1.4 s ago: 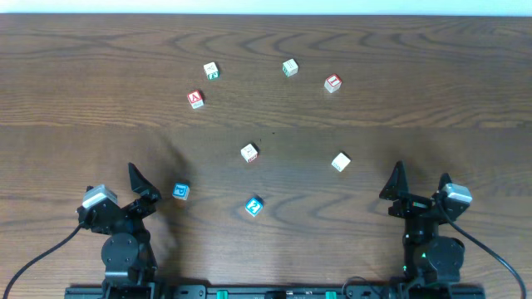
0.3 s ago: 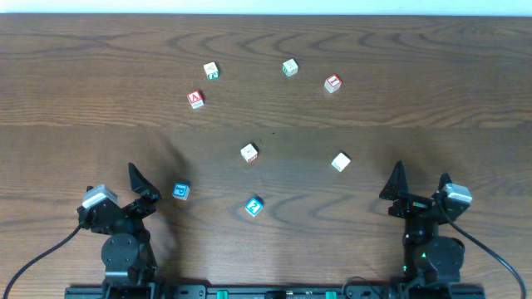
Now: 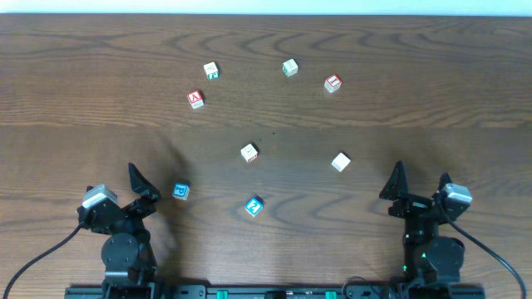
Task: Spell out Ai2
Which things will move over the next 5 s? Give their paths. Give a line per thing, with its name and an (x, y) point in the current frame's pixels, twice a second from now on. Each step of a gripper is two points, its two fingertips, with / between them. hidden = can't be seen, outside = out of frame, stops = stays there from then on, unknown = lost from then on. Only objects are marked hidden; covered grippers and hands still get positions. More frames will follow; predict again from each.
left gripper: (89, 187)/(130, 164) (84, 181)/(133, 165) (80, 176)/(136, 166) (75, 170)/(138, 168) (99, 139)/(164, 137) (134, 135)/(187, 134) (161, 151)/(207, 151) (176, 170)/(216, 172) (183, 170)/(221, 173) (189, 155)/(226, 158) (195, 137)/(230, 139)
right gripper: (400, 162)/(446, 174) (412, 160)/(463, 170) (425, 158)/(480, 166) (437, 156)/(498, 163) (412, 127)/(472, 135) (369, 135)/(419, 143) (340, 148)/(385, 149) (322, 155)/(364, 154) (301, 162)/(341, 161) (291, 161)/(329, 163) (289, 157)/(327, 159)

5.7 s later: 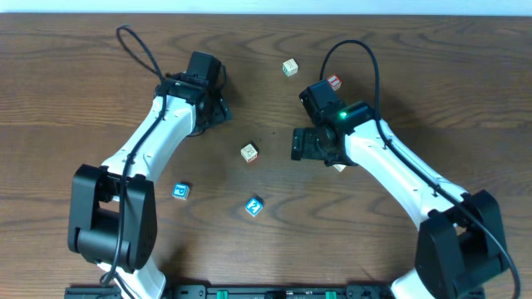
left gripper: (193, 128)/(226, 116) (194, 119)/(224, 98) (189, 114)/(217, 95) (186, 112)/(212, 96) (189, 108)/(208, 98) (195, 107)/(208, 103) (216, 119)/(229, 118) (242, 128)/(255, 128) (245, 130)/(259, 130) (249, 131)/(262, 132) (248, 128)/(267, 129)
right gripper: (296, 153)/(332, 156) (297, 155)/(333, 158) (298, 156)/(333, 159) (298, 157)/(333, 159) (299, 157)/(333, 159) (305, 153)/(339, 156) (331, 136)/(369, 143) (357, 129)/(395, 141) (357, 127)/(394, 139) stops

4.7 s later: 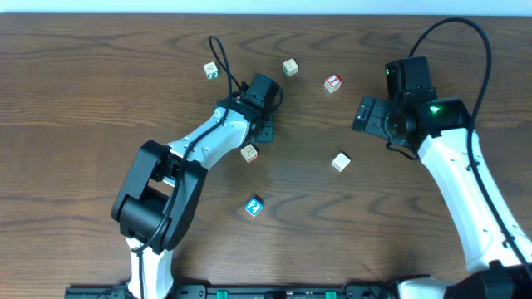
left gripper: (249, 131)/(263, 132) (248, 126)/(270, 127) (225, 111)/(266, 115) (187, 97)/(251, 101) (180, 98)/(247, 102) (180, 98)/(247, 102) (180, 99)/(246, 103) (180, 99)/(246, 103) (169, 106)/(238, 110) (154, 114)/(229, 118) (142, 122)/(221, 126)
right gripper: (357, 125)/(394, 137) (356, 123)/(392, 138) (356, 105)/(389, 127) (344, 70)/(374, 101) (324, 59)/(351, 91) (321, 69)/(345, 97) (326, 75)/(341, 92) (328, 78)/(339, 91) (331, 92)/(342, 102) (334, 109)/(346, 116) (329, 130)/(343, 134)

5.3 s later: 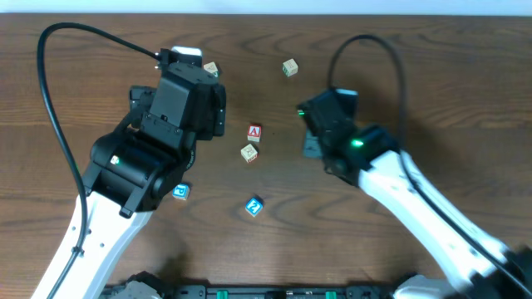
left gripper: (138, 123)/(219, 127) (135, 120)/(216, 123) (132, 115)/(210, 118) (130, 115)/(208, 117) (130, 115)/(208, 116) (130, 115)/(208, 116) (130, 115)/(208, 116) (130, 115)/(208, 116) (132, 116)/(210, 118) (168, 126)/(229, 129) (212, 137)/(251, 144)
right gripper: (310, 149)/(325, 151) (280, 135)/(295, 136) (269, 127)/(283, 128) (267, 128)/(280, 129) (266, 129)/(279, 130) (266, 129)/(279, 129) (265, 128)/(279, 129) (263, 127)/(281, 128) (272, 116)/(294, 118) (319, 104)/(348, 111) (358, 104)/(392, 117)

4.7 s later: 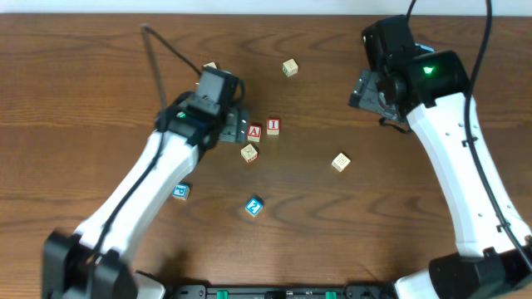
left gripper: (197, 133)/(244, 137) (225, 140)/(258, 149) (233, 141)/(260, 150) (236, 140)/(260, 148) (236, 140)/(260, 148) (238, 143)/(262, 151) (239, 141)/(263, 147) (239, 138)/(265, 143) (244, 138)/(260, 142) (247, 134)/(260, 137) (247, 133)/(260, 135)
right gripper: (353, 101)/(387, 114) (362, 107)/(398, 121) stops

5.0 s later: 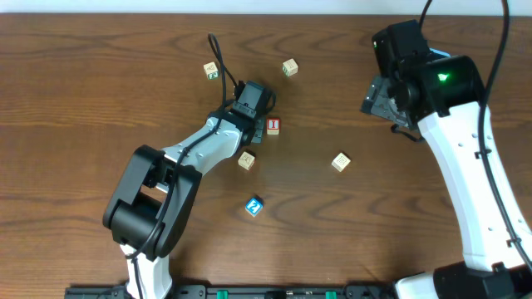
left gripper: (247, 133)/(260, 135) (248, 133)/(261, 135) (250, 130)/(263, 132) (251, 129)/(263, 130) (251, 129)/(264, 130) (242, 129)/(257, 131) (219, 128)/(237, 131) (180, 138)/(211, 140) (118, 163)/(175, 161) (65, 186)/(144, 182) (63, 191)/(144, 188)
right gripper: (365, 108)/(400, 122) (365, 108)/(400, 122) (365, 108)/(400, 122) (365, 108)/(400, 122) (365, 108)/(400, 122) (370, 112)/(407, 128) (383, 124)/(424, 144) (366, 149)/(409, 168) (305, 196)/(347, 207) (251, 230)/(291, 239) (231, 205)/(272, 231)

